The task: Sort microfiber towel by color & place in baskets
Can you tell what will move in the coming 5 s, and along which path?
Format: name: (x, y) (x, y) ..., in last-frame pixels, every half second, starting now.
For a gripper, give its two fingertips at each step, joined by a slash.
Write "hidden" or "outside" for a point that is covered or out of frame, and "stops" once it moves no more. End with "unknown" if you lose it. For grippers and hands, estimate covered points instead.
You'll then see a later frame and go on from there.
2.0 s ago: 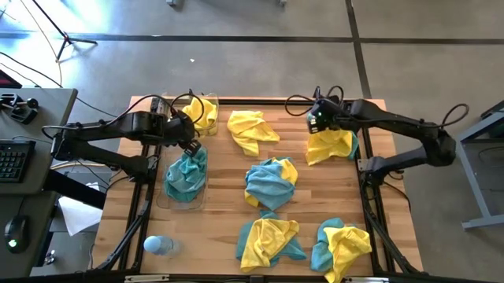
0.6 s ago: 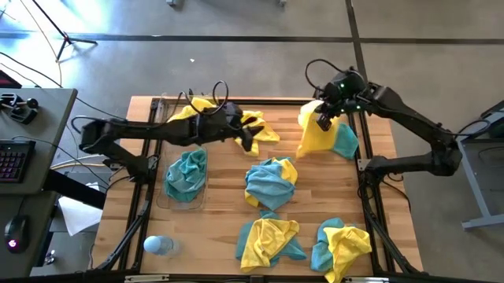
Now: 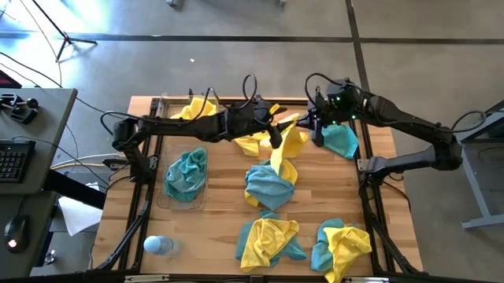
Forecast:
yellow microfiber towel: (288, 141) (285, 143) (275, 134) (253, 113) (212, 97) (188, 104) (187, 110) (186, 111) (191, 111) stops
robot's left gripper: (287, 110)/(293, 122) (291, 121)/(296, 133) (274, 121)/(280, 131) (252, 106)/(253, 106) (199, 85)/(199, 85) (186, 98)/(186, 98) (186, 101)/(188, 104) (170, 100)/(176, 106) (179, 97)/(185, 103) (190, 102)/(198, 103) (193, 118)/(201, 118)
robot's right gripper: (294, 125)/(294, 125) (291, 126)/(291, 126) (288, 121)/(288, 121) (289, 109)/(290, 107) (273, 119)/(276, 116) (265, 119)/(268, 117) (263, 127)/(266, 124) (264, 128)/(267, 124) stops

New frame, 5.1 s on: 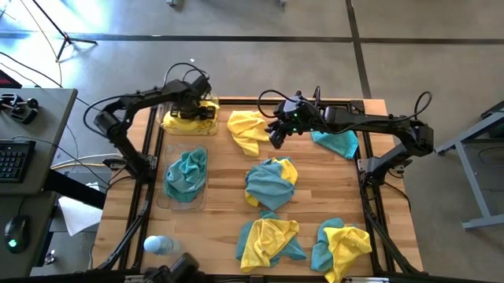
yellow microfiber towel: (346, 249) (346, 249) (346, 249) (346, 249) (346, 249) (346, 249) (346, 249) (346, 249) (343, 250) (342, 249) (333, 234)
robot's left gripper: (194, 120)/(202, 121) (194, 123)/(202, 124) (190, 110)/(198, 109) (205, 121)/(213, 122) (214, 143)/(221, 146) (216, 155)/(221, 161) (216, 160)/(220, 168) (216, 163)/(220, 170) (218, 163)/(222, 170) (229, 166)/(232, 174) (243, 161)/(245, 171)
robot's right gripper: (266, 131)/(269, 127) (266, 131)/(269, 128) (270, 135)/(273, 131) (289, 152)/(292, 147) (313, 181)/(317, 177) (323, 202)/(325, 201) (321, 221)/(322, 221) (349, 239)/(356, 237) (347, 243)/(358, 239) (355, 232)/(356, 232) (318, 184)/(318, 183)

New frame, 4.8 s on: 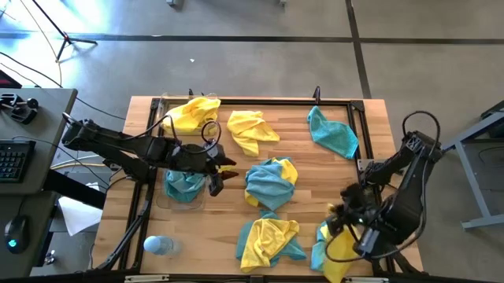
yellow microfiber towel: (340, 247) (322, 215) (303, 196) (283, 177) (280, 173) (282, 173) (279, 173) (280, 164) (277, 161) (261, 140) (224, 110)
blue microfiber towel: (330, 246) (332, 241) (326, 231) (320, 221) stops
robot's left gripper: (236, 165)/(238, 174) (255, 153)/(256, 163) (275, 154)/(276, 164) (278, 159)/(281, 167) (272, 149)/(272, 150) (272, 142)/(272, 143) (276, 133)/(276, 140) (271, 140)/(271, 150) (272, 144)/(273, 153) (258, 126)/(258, 126) (218, 86)/(218, 86)
robot's right gripper: (331, 205)/(331, 205) (295, 166)/(295, 166) (268, 157)/(268, 157) (271, 149)/(271, 149) (300, 148)/(300, 148) (290, 143)/(290, 143) (276, 141)/(276, 141) (271, 125)/(271, 125) (268, 120)/(268, 120) (279, 123)/(279, 122) (290, 135)/(295, 130)

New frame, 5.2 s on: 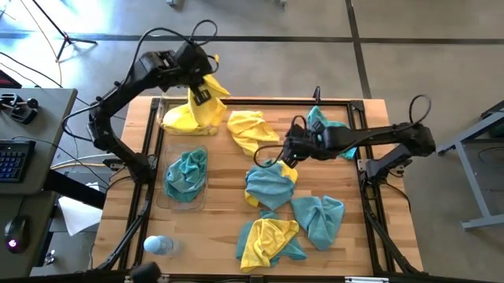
yellow microfiber towel: (207, 97) (203, 101) (204, 110) (203, 112) (202, 112) stops
robot's left gripper: (201, 78)/(201, 78) (197, 82)/(197, 82) (204, 110)/(204, 110) (205, 116)/(205, 116) (210, 123)/(210, 123) (209, 123)/(211, 123) (208, 120)/(213, 120) (203, 104)/(209, 104) (213, 99)/(218, 98) (209, 114)/(211, 114) (210, 113)/(212, 113)
robot's right gripper: (292, 143)/(297, 138) (288, 157)/(293, 153) (283, 158)/(288, 154) (283, 160)/(288, 156) stops

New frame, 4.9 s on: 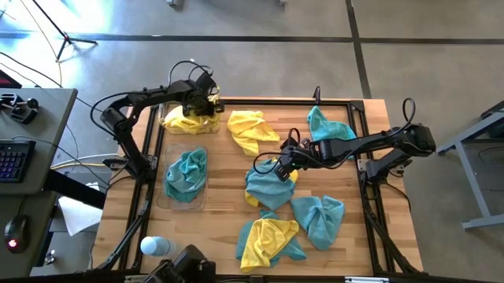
blue microfiber towel: (269, 186) (269, 186) (269, 186) (269, 186) (269, 186) (269, 186) (269, 186) (269, 186) (269, 186) (266, 188) (244, 170)
robot's left gripper: (210, 115)/(212, 115) (205, 103)/(207, 102) (196, 118)/(198, 118) (203, 126)/(205, 126) (203, 116)/(204, 116) (202, 113)/(204, 113) (241, 141)/(242, 143) (265, 157)/(266, 159) (269, 170)/(271, 179) (261, 179)/(262, 186) (253, 166)/(253, 166)
robot's right gripper: (280, 162)/(285, 158) (280, 162)/(285, 157) (280, 161)/(284, 157) (279, 162)/(284, 158) (279, 162)/(284, 158) (299, 166)/(303, 161) (312, 176)/(312, 175) (314, 175)/(314, 174) (319, 176)/(319, 175) (319, 174)/(319, 174) (319, 171)/(319, 171)

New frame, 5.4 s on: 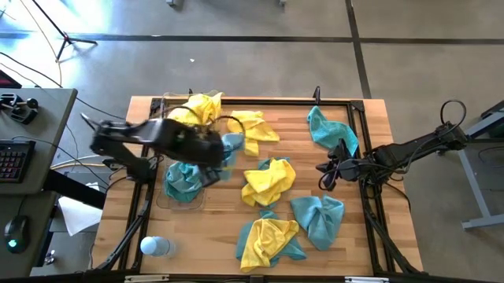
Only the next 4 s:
blue microfiber towel: (224, 154) (202, 165) (182, 173) (177, 186) (180, 188) stops
robot's left gripper: (214, 158)/(214, 158) (193, 162)/(193, 162) (164, 173)/(164, 173) (174, 194)/(174, 194) (186, 193)/(186, 193) (185, 199)/(185, 199) (180, 202)/(186, 203) (177, 196)/(185, 197) (196, 172)/(201, 176)
robot's right gripper: (317, 167)/(317, 167) (305, 170)/(305, 170) (289, 177)/(289, 177) (285, 179)/(285, 179) stops

